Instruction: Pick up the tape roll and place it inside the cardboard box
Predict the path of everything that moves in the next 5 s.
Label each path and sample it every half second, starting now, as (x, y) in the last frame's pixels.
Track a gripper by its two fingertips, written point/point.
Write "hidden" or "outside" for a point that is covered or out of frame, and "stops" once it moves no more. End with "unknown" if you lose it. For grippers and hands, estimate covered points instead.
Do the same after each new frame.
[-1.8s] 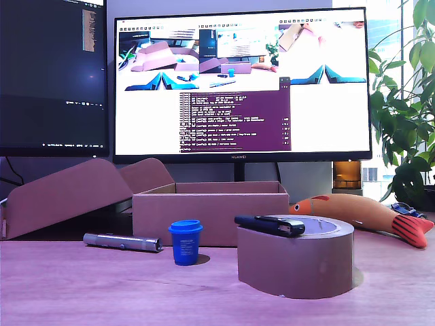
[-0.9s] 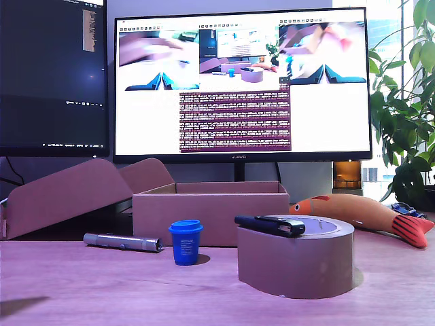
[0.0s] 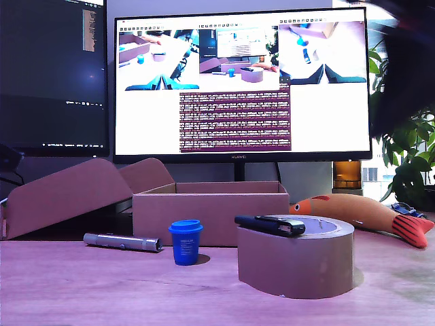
black USB flash drive: (270, 225) (270, 225) (270, 225) (270, 225) (270, 225) (269, 225) (272, 225) (270, 219) (254, 228) (226, 250) (198, 272)
right gripper: (372, 137)/(377, 136) (285, 169)/(316, 173) (265, 211)/(296, 211) (261, 216)/(292, 216) (254, 217)/(285, 217) (253, 229)/(283, 226) (257, 233)/(280, 228) (258, 226)/(277, 222) (242, 235)/(261, 230) (213, 258)/(233, 251) (184, 280)/(206, 272)
left gripper: (22, 156)/(24, 153) (17, 173)/(19, 170) (16, 175)/(18, 172) (14, 178)/(16, 176) stops

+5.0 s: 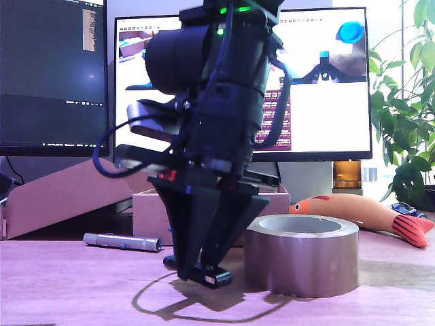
black USB flash drive: (198, 272) (177, 288) (172, 291) stops
brown tape roll: (301, 255) (301, 255) (301, 255) (301, 255) (301, 255) (301, 255) (301, 255) (301, 255) (301, 255) (302, 255) (322, 249)
right gripper: (184, 280)/(206, 272) (173, 280)/(204, 275) (205, 238)/(235, 233) (240, 196)/(267, 191) (242, 194)/(273, 190) (242, 213)/(275, 209) (248, 236)/(279, 230) (256, 258)/(286, 250) (260, 267)/(283, 258) (262, 266)/(277, 257) (282, 259)/(296, 250)
left gripper: (13, 181)/(15, 179) (13, 181)/(15, 179) (12, 186)/(14, 183) (10, 191)/(12, 188) (8, 192)/(10, 190) (8, 193)/(10, 190) (8, 193)/(10, 190) (8, 193)/(10, 190) (8, 193)/(10, 190) (8, 193)/(10, 190) (18, 167)/(20, 164)

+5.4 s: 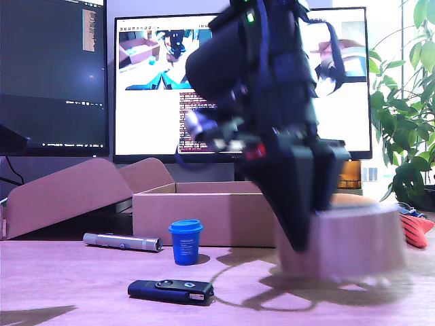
brown tape roll: (340, 242) (286, 143) (252, 114) (235, 121) (235, 156) (236, 188) (238, 202) hidden hidden hidden hidden
right gripper: (300, 252)/(313, 243) (248, 146)/(262, 141) (217, 113)/(229, 111) (204, 120)/(213, 119) (206, 158)/(214, 156) (208, 190)/(215, 188) (210, 200)/(223, 198) (218, 158)/(235, 156) (246, 107)/(255, 104) (288, 109)/(295, 106) (330, 110)/(335, 108)
left gripper: (28, 141)/(31, 138) (31, 121)/(33, 117) (33, 91)/(35, 87) (34, 71)/(37, 68) (34, 73)/(36, 70) (33, 77)/(36, 73) (33, 77)/(36, 73) (33, 77)/(36, 74) (33, 77)/(36, 74) outside outside

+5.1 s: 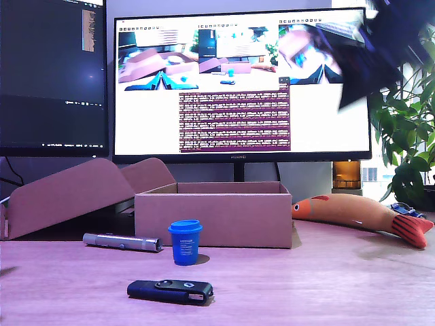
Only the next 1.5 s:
right gripper: (338, 111)/(343, 108) (381, 80)/(385, 79) outside outside

